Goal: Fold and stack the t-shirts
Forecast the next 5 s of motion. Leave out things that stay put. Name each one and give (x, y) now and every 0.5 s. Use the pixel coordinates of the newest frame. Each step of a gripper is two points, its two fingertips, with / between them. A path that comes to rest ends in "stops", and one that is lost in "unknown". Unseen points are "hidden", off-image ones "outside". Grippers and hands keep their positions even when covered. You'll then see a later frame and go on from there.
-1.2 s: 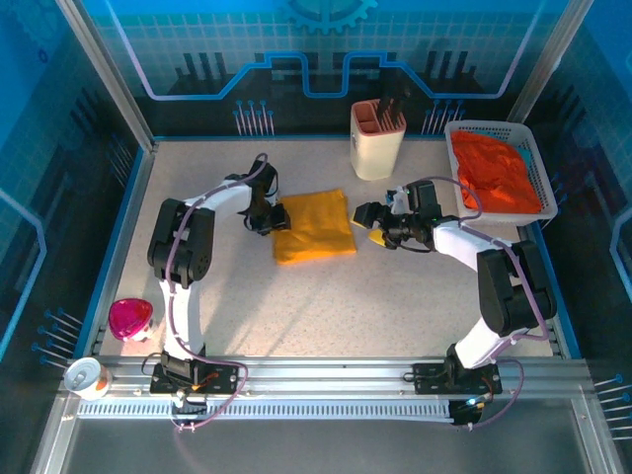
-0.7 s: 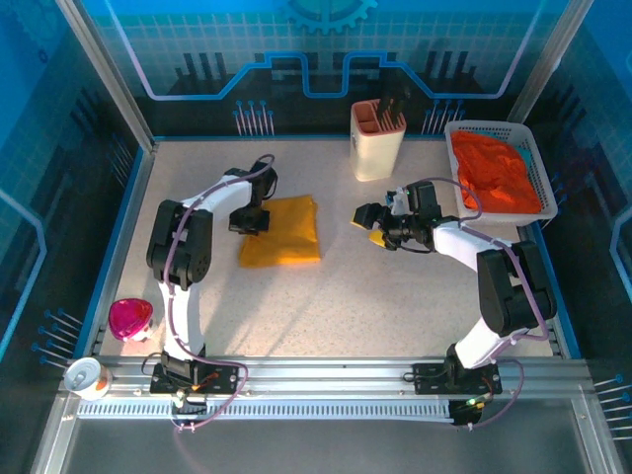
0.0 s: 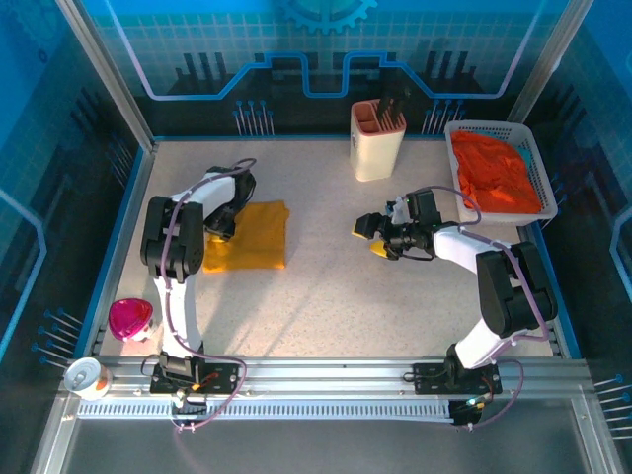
folded yellow t-shirt: (245, 237) (245, 237) (244, 237) (206, 243) (205, 244) (202, 240) (198, 235) (194, 229) stops
robot's left gripper: (194, 234)/(212, 240) (240, 230)/(260, 230) (250, 240)/(268, 240) (211, 245)/(230, 245) (206, 245)/(230, 242) (203, 274)/(226, 266) (198, 264)/(219, 256) (193, 257)/(215, 251) (199, 231)/(225, 224) (203, 227)/(231, 223) (206, 224)/(235, 222)
robot's right gripper: (353, 232)/(370, 247) (353, 232)/(369, 247) (353, 233)/(369, 248) (353, 236)/(368, 250) (353, 238)/(368, 253) (353, 239)/(369, 254) (353, 242)/(369, 257) (353, 244)/(370, 258) (361, 226)/(386, 234) (401, 229)/(436, 226) (411, 224)/(445, 222)

